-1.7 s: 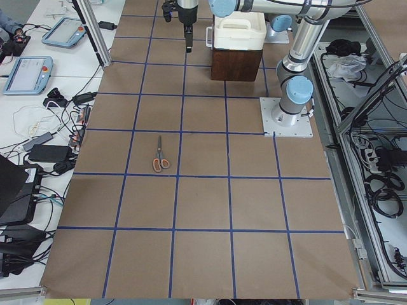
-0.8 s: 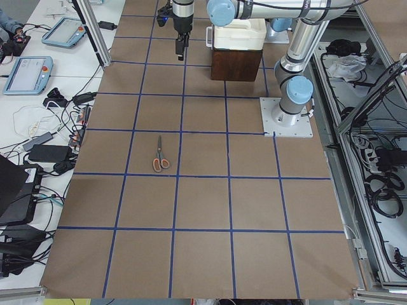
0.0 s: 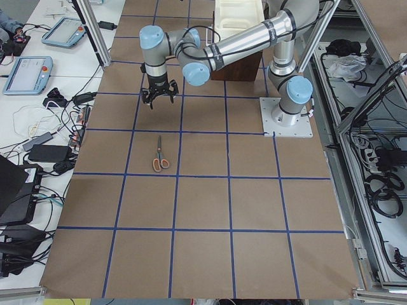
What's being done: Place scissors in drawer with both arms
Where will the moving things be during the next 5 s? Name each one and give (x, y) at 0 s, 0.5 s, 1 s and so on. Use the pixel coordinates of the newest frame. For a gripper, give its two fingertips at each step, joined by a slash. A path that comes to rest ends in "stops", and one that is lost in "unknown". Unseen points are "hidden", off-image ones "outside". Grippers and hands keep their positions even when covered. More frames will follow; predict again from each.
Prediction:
robot's left gripper: (153, 109)/(171, 103) (145, 137)/(164, 136) (146, 149)/(164, 148) (149, 155)/(166, 154) (151, 157)/(167, 157) (153, 157)/(166, 157) (155, 156)/(166, 156) (157, 157)/(164, 157) (157, 157)/(163, 157) stops
robot's right gripper: (182, 2)/outside (182, 18)/(196, 14) (184, 31)/(199, 27) (187, 37)/(201, 34) (191, 38)/(204, 34) (192, 40)/(206, 35) (194, 40)/(207, 35) (196, 40)/(209, 35) (196, 42)/(209, 37) stops

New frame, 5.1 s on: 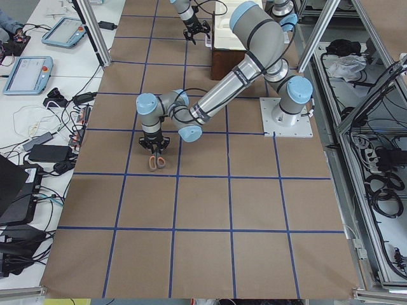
orange-handled scissors: (156, 155) (151, 140) (149, 127) (152, 118) (154, 108) (157, 101) (158, 98) (160, 95) (162, 92) (163, 90) (164, 88)
wooden drawer with white handle: (227, 41) (224, 41) (220, 41) (216, 41) (212, 41) (208, 41) (204, 41) (201, 41) (198, 41) stops
robot's left gripper: (154, 153)/(160, 153) (149, 139)/(155, 139) (145, 123)/(152, 124) (147, 112)/(153, 113) (151, 105)/(157, 106) (155, 100)/(161, 101) (156, 97)/(162, 98) (157, 95)/(163, 96) (159, 91)/(165, 91) stops
robot's right gripper: (197, 45)/(210, 39) (193, 45)/(206, 39) (190, 45)/(203, 40) (185, 44)/(198, 39) (180, 45)/(194, 40) (177, 44)/(190, 39) (173, 43)/(187, 39) (170, 42)/(183, 37) (168, 43)/(182, 38) (166, 42)/(179, 38) (165, 40)/(179, 36)

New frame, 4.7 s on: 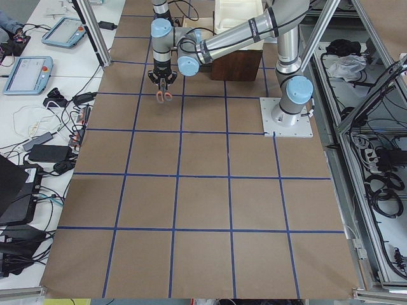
orange-handled scissors: (163, 90) (165, 87) (167, 84) (170, 77) (179, 58) (189, 44) (199, 37) (200, 38) (200, 39) (200, 40) (201, 42)
robot's left gripper: (160, 89)/(166, 89) (162, 88)/(168, 88) (164, 83)/(170, 83) (165, 81)/(171, 81) (172, 62)/(178, 62) (187, 42)/(193, 42) (194, 37)/(200, 36) (195, 37)/(200, 36) (197, 39)/(202, 38) (197, 41)/(202, 40) (197, 42)/(202, 41)
robot's right gripper: (165, 43)/(179, 38) (167, 36)/(181, 32) (169, 24)/(183, 18) (168, 16)/(181, 10) (168, 3)/outside outside outside outside outside stops

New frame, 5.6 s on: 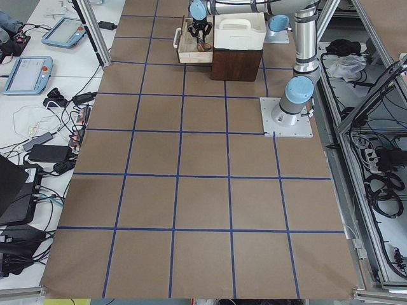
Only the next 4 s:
robot's left gripper: (198, 43)/(203, 42) (196, 43)/(206, 42) (192, 35)/(204, 34) (180, 30)/(192, 29) (178, 30)/(190, 27) (187, 30)/(194, 20) (195, 35)/(197, 23) stops

